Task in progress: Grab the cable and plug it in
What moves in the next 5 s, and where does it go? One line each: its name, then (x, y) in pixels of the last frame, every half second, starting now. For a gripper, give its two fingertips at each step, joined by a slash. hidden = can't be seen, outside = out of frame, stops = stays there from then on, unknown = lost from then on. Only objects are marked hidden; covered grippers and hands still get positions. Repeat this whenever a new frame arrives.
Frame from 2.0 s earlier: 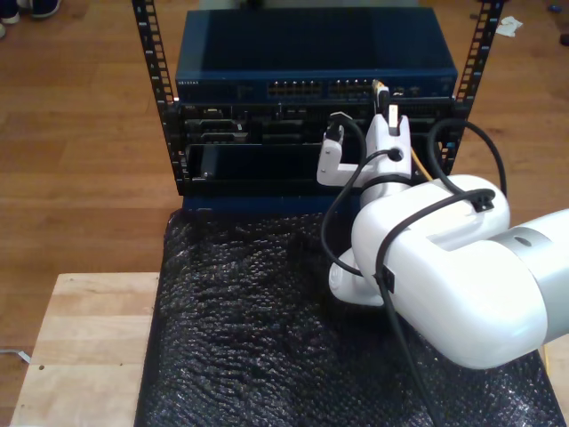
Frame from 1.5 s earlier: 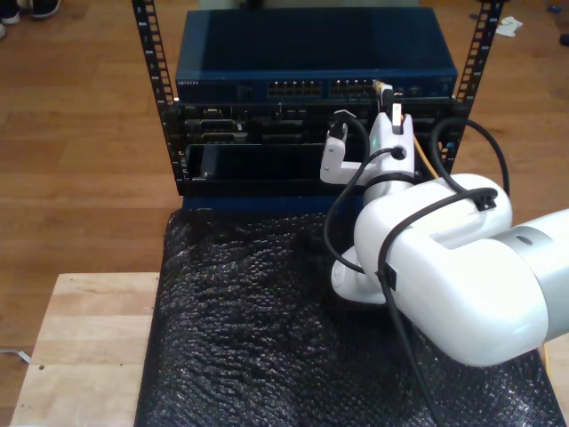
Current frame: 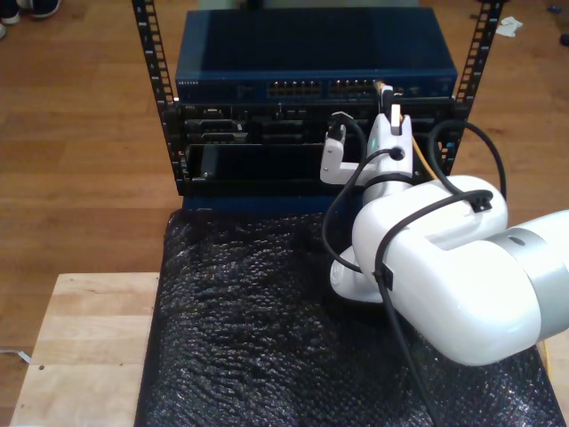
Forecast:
robot's right gripper: (388, 99)/(389, 95) (385, 97)/(386, 92) (382, 91)/(383, 87) (381, 98)/(383, 89) (373, 106)/(377, 88) (389, 119)/(396, 83) (488, 126)/(492, 80) outside outside outside outside

